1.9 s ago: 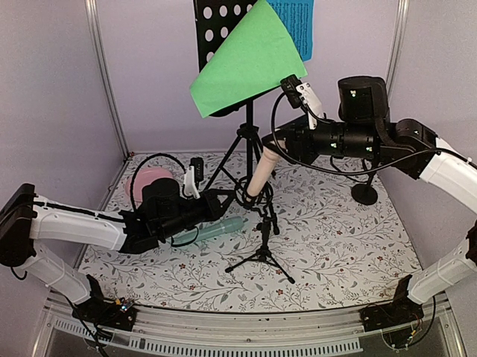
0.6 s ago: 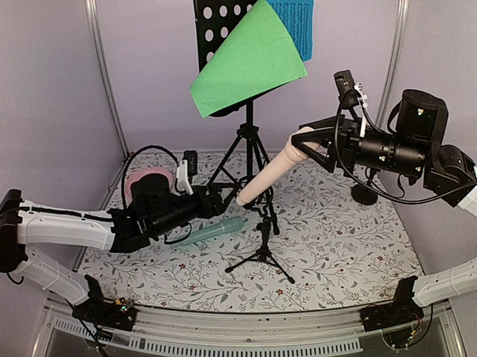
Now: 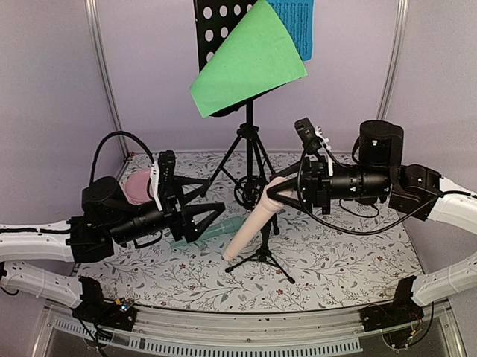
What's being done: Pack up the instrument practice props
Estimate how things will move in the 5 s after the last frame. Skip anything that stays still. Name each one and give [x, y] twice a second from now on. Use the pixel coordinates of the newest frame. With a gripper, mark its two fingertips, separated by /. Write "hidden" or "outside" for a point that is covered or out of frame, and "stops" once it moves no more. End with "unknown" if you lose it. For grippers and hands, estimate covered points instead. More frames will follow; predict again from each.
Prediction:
peach toy microphone: [256, 218] [257, 231] [257, 243] [257, 246] [242, 237] [190, 221] [184, 209] [190, 208] [197, 214] [197, 220] [197, 224]
robot's left gripper: [211, 184]/[224, 206] [245, 232]/[246, 260] [265, 243]/[265, 259] [266, 242]/[267, 255] [249, 227]/[253, 239] [184, 209]/[194, 215] [184, 200]/[193, 206] [201, 193]/[207, 201] [202, 211]/[207, 218] [203, 215]/[207, 221] [202, 215]/[208, 225]
robot's right gripper: [268, 192]/[270, 180] [266, 218]/[262, 204] [271, 226]/[265, 210] [274, 229]/[266, 209] [270, 216]/[272, 186] [286, 186]/[300, 163] [285, 187]/[301, 164] [283, 189]/[298, 165] [280, 191]/[296, 168] stops

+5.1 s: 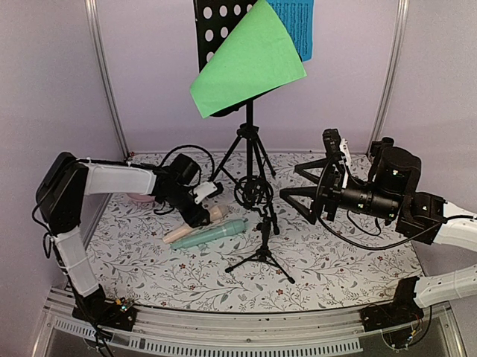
green sheet music: [250, 62] [250, 62] [250, 62] [250, 62] [250, 62] [250, 62] [250, 62] [250, 62] [249, 60] [250, 60] [255, 51]
robot's left gripper: [199, 210]/[209, 223] [188, 171]/[205, 192] [164, 134]/[181, 157] [155, 109]/[170, 130] [168, 79]/[185, 89] [172, 63]/[187, 69] [189, 71]/[200, 76] [186, 67]/[197, 72] [186, 67]/[196, 72] [184, 66]/[193, 71] [182, 66]/[193, 70]
robot's right gripper: [280, 192]/[295, 169] [280, 193]/[295, 169] [280, 192]/[295, 169] [280, 191]/[296, 167] [280, 190]/[296, 166] [281, 162]/[295, 143] [300, 99]/[308, 96] [291, 77]/[291, 79] [292, 71]/[290, 72] [292, 66]/[292, 66] [297, 35]/[296, 35]

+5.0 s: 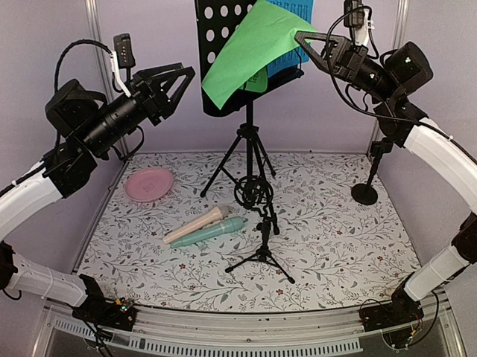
green sheet music: [255, 51] [252, 42] [251, 36] [251, 31] [258, 24] [288, 37] [347, 98] [373, 168] [353, 213] [341, 223] [336, 222]
blue sheet music: [288, 33] [288, 34] [292, 35] [296, 36] [299, 37] hidden hidden [288, 35] stops
robot's left gripper: [182, 66]/[193, 70] [192, 73]/[202, 77] [204, 83]/[211, 85] [207, 84]/[209, 85] [205, 84]/[207, 84] [206, 84]/[207, 84] [201, 82]/[209, 84] [190, 78]/[214, 83] [179, 73]/[203, 78] stops
robot's right gripper: [297, 35]/[296, 35] [300, 8]/[300, 8] outside outside outside outside outside [390, 106]/[390, 106] [355, 177]/[355, 178] [347, 188]/[348, 188] [334, 185]/[337, 188]

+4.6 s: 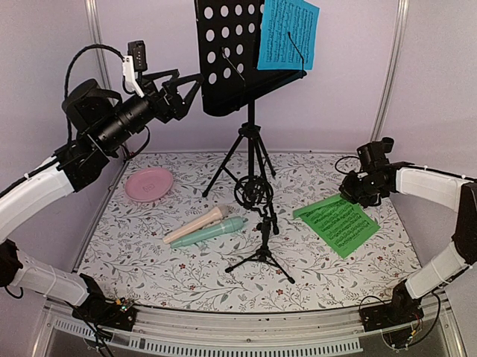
robot's left gripper: [178, 73]/[201, 77] [178, 73]/[201, 78] [177, 73]/[200, 78] [176, 74]/[197, 78] [178, 75]/[198, 80] [199, 85]/[220, 92] [174, 82]/[199, 83] [165, 85]/[189, 85] [163, 85]/[186, 86] [177, 86]/[187, 92] [186, 86]/[197, 94]
robot's right gripper: [343, 194]/[343, 195] [328, 180]/[336, 188] [321, 170]/[333, 181] [315, 174]/[327, 184] [307, 174]/[318, 182] [301, 174]/[312, 181] [300, 173]/[311, 178] [298, 170]/[306, 171] [310, 163]/[320, 158] [322, 133]/[327, 125] [312, 106]/[321, 102]

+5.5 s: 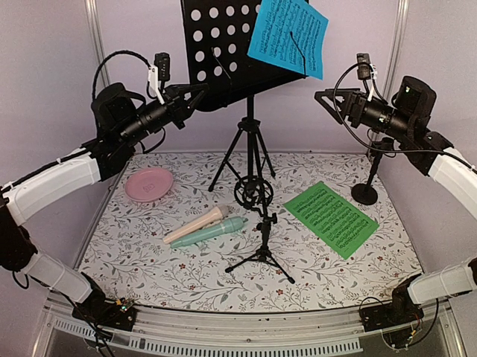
blue sheet music: [288, 36] [286, 39] [283, 38] [283, 38] [283, 38] [283, 38] [284, 38] [285, 39] [291, 40] [302, 42] [309, 43]
robot's left gripper: [207, 87]/[208, 88] [197, 91]/[198, 92] stops
robot's right gripper: [316, 95]/[326, 92] [330, 76]/[343, 74] [335, 85]/[340, 87] [328, 80]/[327, 86] [310, 79]/[307, 83] [308, 78]/[306, 80] [307, 78]/[306, 80] [307, 80]/[307, 80] [313, 81]/[313, 81] [324, 81]/[324, 81] [329, 82]/[329, 82]

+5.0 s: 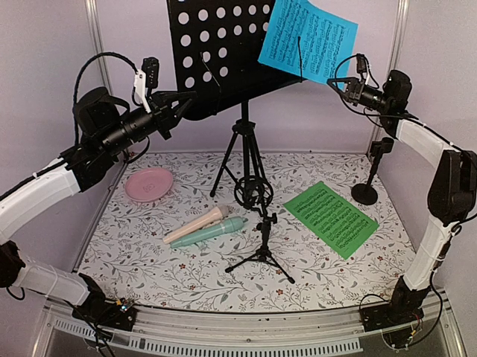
blue sheet music: [309, 43] [323, 51] [329, 55] [334, 59] [340, 67] [353, 89] [365, 132] [362, 173] [348, 197] [340, 202] [339, 202]
robot's right gripper: [329, 82]/[329, 82] [340, 87]/[340, 87] [351, 92]/[351, 92] [363, 91]/[363, 91] [366, 103]/[366, 103] [371, 125]/[371, 125] [373, 167]/[373, 167] [365, 192]/[365, 192] [359, 204]/[359, 204] [353, 213]/[354, 213] [343, 216]/[343, 216]

